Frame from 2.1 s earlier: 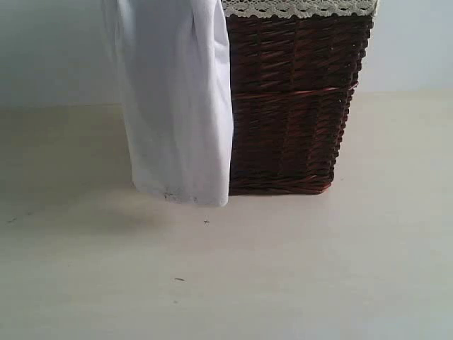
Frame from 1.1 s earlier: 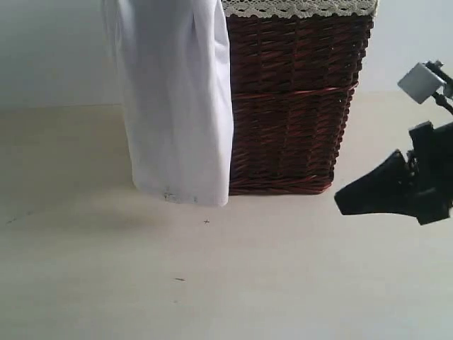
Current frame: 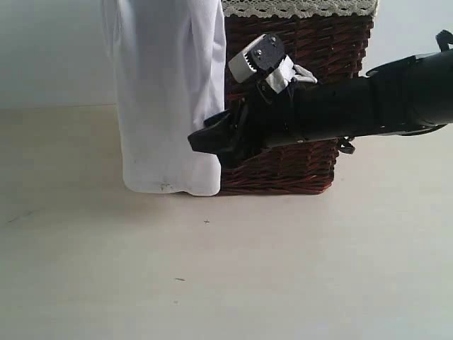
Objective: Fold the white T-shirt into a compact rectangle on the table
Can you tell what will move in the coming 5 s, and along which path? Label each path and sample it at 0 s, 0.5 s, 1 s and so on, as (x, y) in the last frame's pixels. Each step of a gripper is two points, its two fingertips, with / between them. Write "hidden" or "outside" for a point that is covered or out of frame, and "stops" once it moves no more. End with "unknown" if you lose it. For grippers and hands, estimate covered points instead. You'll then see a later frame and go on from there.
white T-shirt: (168, 85) (171, 88) (190, 76) (202, 50) hidden hidden (275, 165) (319, 130) (429, 191) (444, 201) (431, 206)
dark wicker basket: (255, 91) (255, 91) (255, 91) (254, 93) (252, 97) hidden hidden (251, 99) stops
robot's right gripper: (188, 148)/(204, 131) (200, 128)/(201, 127) (207, 59)/(207, 58) outside outside outside outside outside outside outside (400, 137)/(401, 137)

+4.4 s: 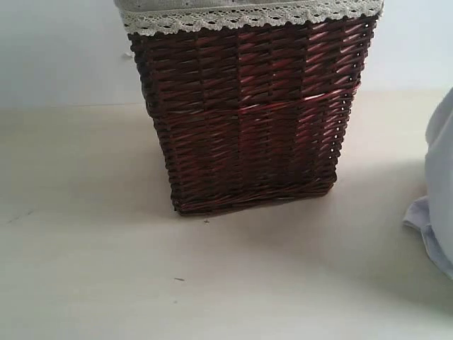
white T-shirt: (446, 202) (435, 198) (414, 237) (414, 237) (414, 238) (413, 239) (401, 242) (363, 252) (329, 259) stops
dark wicker basket: (251, 99) (251, 99) (251, 99) (251, 99) (251, 99) (251, 99) (251, 99) (250, 99) (248, 96) (244, 87) (240, 80)
robot's right gripper: outside (404, 121)/(405, 121) (383, 201)/(395, 187) outside (440, 244)/(440, 244) (347, 265)/(347, 265) (438, 216)/(438, 216) (357, 238)/(357, 238) (307, 214)/(320, 194) (246, 188)/(246, 188) (224, 113)/(225, 113)

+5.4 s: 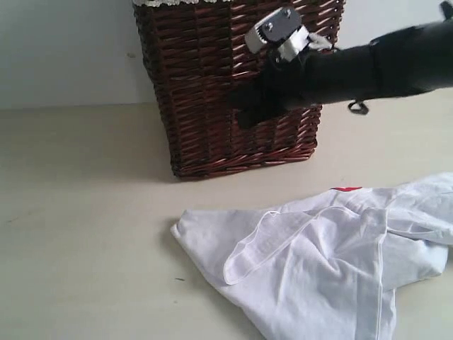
white T-shirt: (329, 259) (329, 259) (329, 259) (327, 258) (324, 259) (315, 263) (297, 276) (297, 276) (297, 276) (300, 273) (306, 278)
robot's right gripper: (226, 101)/(226, 101) (354, 202)/(359, 186) (374, 220)/(390, 203) (375, 222)/(376, 221) (331, 209)/(331, 207) (284, 317)/(284, 313) outside (382, 212)/(380, 161) (380, 250)/(383, 217) (379, 211)/(379, 210) (451, 191)/(450, 189)

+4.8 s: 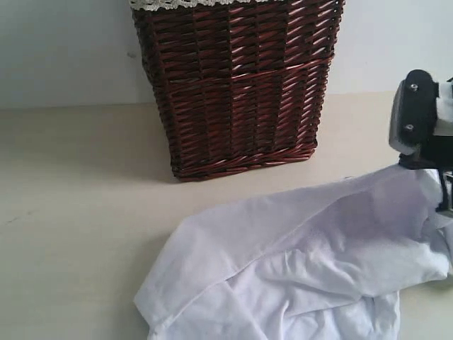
white T-shirt: (304, 269) (308, 288) (310, 293) (310, 295) (310, 295) (310, 295) (310, 294) (310, 293) (309, 294) (308, 295) (307, 279)
robot's right gripper: (401, 163)/(401, 162) outside (418, 294)/(418, 292) outside/(414, 318) (441, 143)/outside (392, 224)/(398, 203) (429, 260)/(431, 245) (422, 240)/(422, 239) (387, 210)/(392, 191) (410, 283)/(410, 277) (384, 204)/(386, 199)

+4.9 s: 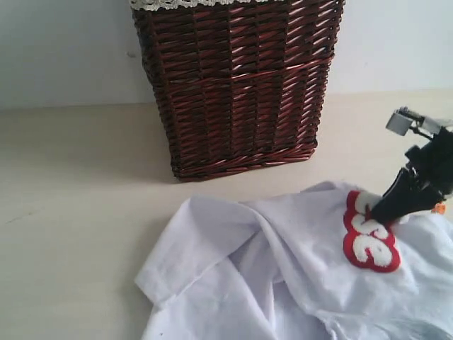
white T-shirt: (308, 278) (304, 282) (304, 282) (316, 274) (328, 265) (339, 257) (350, 248) (354, 244) stops
robot's right gripper: (376, 220)/(378, 216) (444, 292)/(439, 266) (424, 172)/(436, 145) (383, 221)/(399, 211) (396, 205)/(397, 204) (433, 128)/(437, 126) (403, 139)/(427, 126) (318, 165)/(328, 140) (325, 179)/(326, 175) (324, 166)/(331, 130) (258, 240)/(248, 207)

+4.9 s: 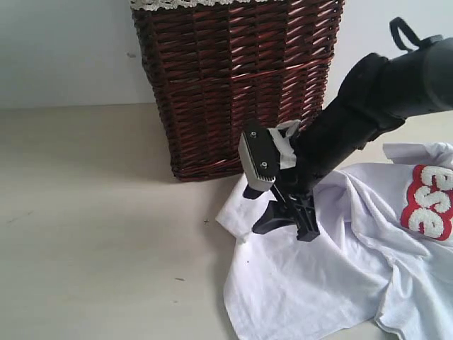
white T-shirt: (354, 244) (354, 244) (354, 243) (340, 224) (353, 242) (361, 255) (365, 262) stops
robot's right gripper: (257, 232)/(248, 198) (259, 239)/(253, 218) (252, 211)/(251, 210) (250, 81)/(250, 79) (321, 114)/(320, 111) outside outside/(355, 314) outside outside outside outside

